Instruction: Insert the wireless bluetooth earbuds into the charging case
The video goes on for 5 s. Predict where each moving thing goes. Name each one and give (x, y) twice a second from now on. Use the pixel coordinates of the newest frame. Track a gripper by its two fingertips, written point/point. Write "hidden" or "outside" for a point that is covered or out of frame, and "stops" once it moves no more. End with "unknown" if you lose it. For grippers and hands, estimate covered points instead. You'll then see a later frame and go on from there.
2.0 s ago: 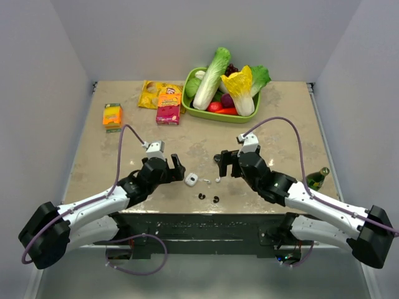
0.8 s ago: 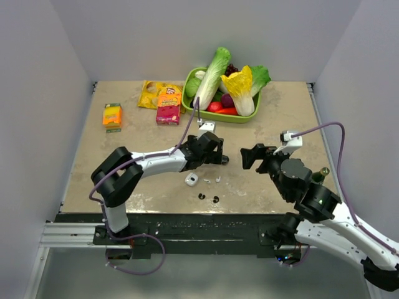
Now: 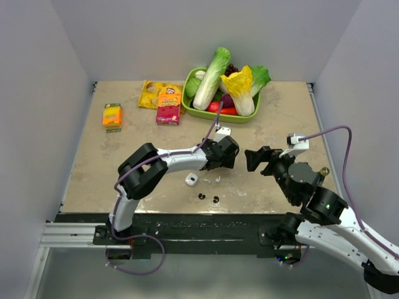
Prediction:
black charging case: hidden hidden hidden hidden hidden hidden hidden (200, 163) (198, 170) (196, 178) (195, 180)
robot's left gripper: (208, 157)/(228, 161) (209, 157)/(229, 160) (209, 158)/(228, 159) (210, 160)/(228, 161) (211, 159)/(229, 161) (212, 159)/(227, 161) (194, 150)/(210, 154) (190, 170)/(200, 185) (193, 169)/(202, 186) stops
robot's right gripper: (245, 150)/(268, 149) (246, 150)/(268, 149) (246, 150)/(268, 149) (247, 150)/(269, 149) (247, 150)/(269, 149) (247, 150)/(269, 149) (241, 145)/(263, 142) (223, 148)/(245, 141) (205, 168)/(221, 156) (196, 173)/(211, 162) (193, 178)/(207, 168)

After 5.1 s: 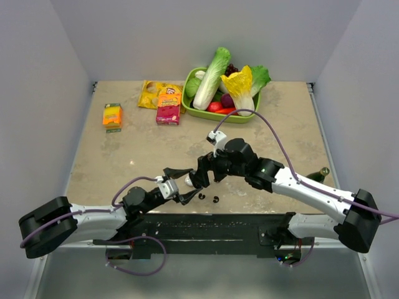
black charging case: (195, 180) (194, 178) (195, 178) (196, 178) (196, 178) (195, 178) (199, 175) (205, 170) (211, 170) (210, 178) (208, 182)
robot's left gripper: (194, 170)/(202, 187) (193, 169)/(202, 186) (192, 169)/(201, 185) (192, 169)/(202, 186) (192, 169)/(202, 186) (192, 169)/(202, 185) (192, 169)/(202, 185) (192, 165)/(205, 185) (200, 172)/(209, 191) (204, 174)/(210, 195) (208, 179)/(211, 195)
robot's right gripper: (193, 179)/(207, 168) (194, 177)/(209, 167) (197, 172)/(213, 163) (198, 170)/(208, 164) (198, 172)/(205, 167) (198, 173)/(203, 169) (200, 172)/(200, 172) (209, 162)/(209, 162) (215, 164)/(215, 164) (215, 168)/(215, 168) (209, 175)/(210, 175)

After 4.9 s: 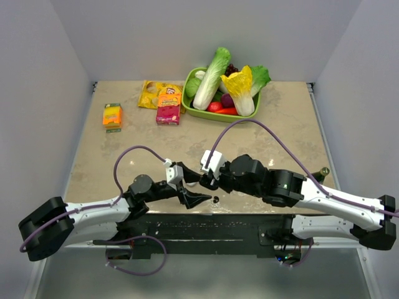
robot's right gripper: (210, 175)/(210, 174) (209, 176)/(209, 175) (208, 176)/(209, 176) (208, 176)/(208, 176) (208, 176)/(208, 176) (208, 176)/(208, 176) (208, 176)/(209, 175) (208, 176)/(208, 176) (208, 176)/(208, 176) (207, 177)/(208, 176) (203, 181)/(209, 169)

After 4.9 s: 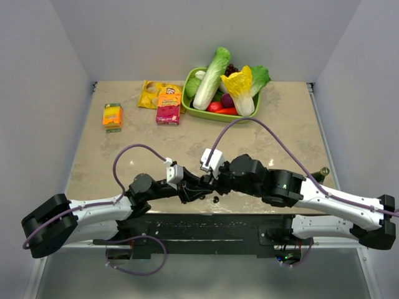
black charging case: (206, 183) (196, 179) (183, 174) (184, 174) (183, 174) (184, 174) (185, 174) (185, 174) (184, 174) (185, 174) (187, 175)
robot's left gripper: (211, 184)/(212, 190) (195, 180)/(197, 186) (189, 174)/(191, 181) (189, 175)/(192, 181) stops
robot's right gripper: (205, 181)/(209, 172) (212, 167)/(224, 155) (218, 193)/(225, 189) (216, 199)/(223, 196) (216, 200)/(224, 197) (216, 200)/(224, 197) (213, 199)/(222, 196) (211, 197)/(217, 195) (208, 196)/(212, 194) (210, 194)/(212, 194) (208, 187)/(210, 185)

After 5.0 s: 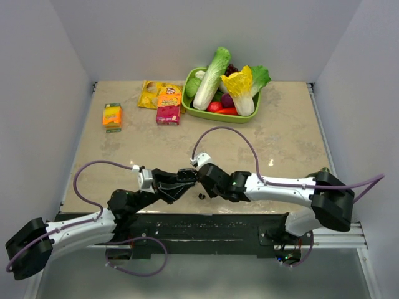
robot's right gripper: (208, 187)/(210, 185) (214, 175)/(216, 173) (216, 169)/(223, 165) (218, 168)/(225, 165) (208, 172)/(216, 168) (205, 171)/(214, 168) (206, 169)/(214, 166) (210, 168)/(216, 166) (216, 170)/(220, 169) (219, 167)/(219, 167) (223, 157)/(223, 157)

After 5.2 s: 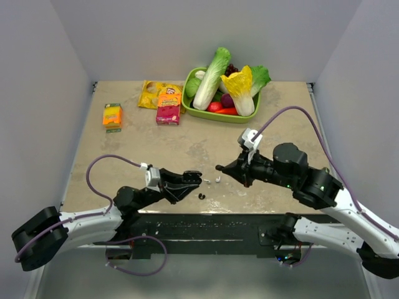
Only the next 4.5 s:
black charging case: (192, 178) (199, 188) (200, 187) (200, 185) (200, 185) (200, 185) (200, 185) (199, 185) (194, 183) (194, 185)
black earbud: (219, 168) (215, 187) (211, 190) hidden hidden hidden hidden hidden hidden hidden
robot's left gripper: (197, 178)/(198, 184) (203, 190)/(204, 196) (204, 189)/(205, 195) (205, 187)/(205, 193) (204, 186)/(205, 193) (205, 187)/(205, 193) (205, 186)/(205, 192) (203, 183)/(204, 190) (197, 181)/(198, 187) (200, 184)/(201, 190)
robot's right gripper: (222, 169)/(222, 169) (219, 188)/(219, 188) (215, 191)/(215, 191) (211, 189)/(211, 189) (210, 187)/(210, 187) (209, 189)/(210, 187) (208, 187)/(210, 183) (220, 176)/(228, 165) (213, 188)/(220, 179) (202, 189)/(204, 186)

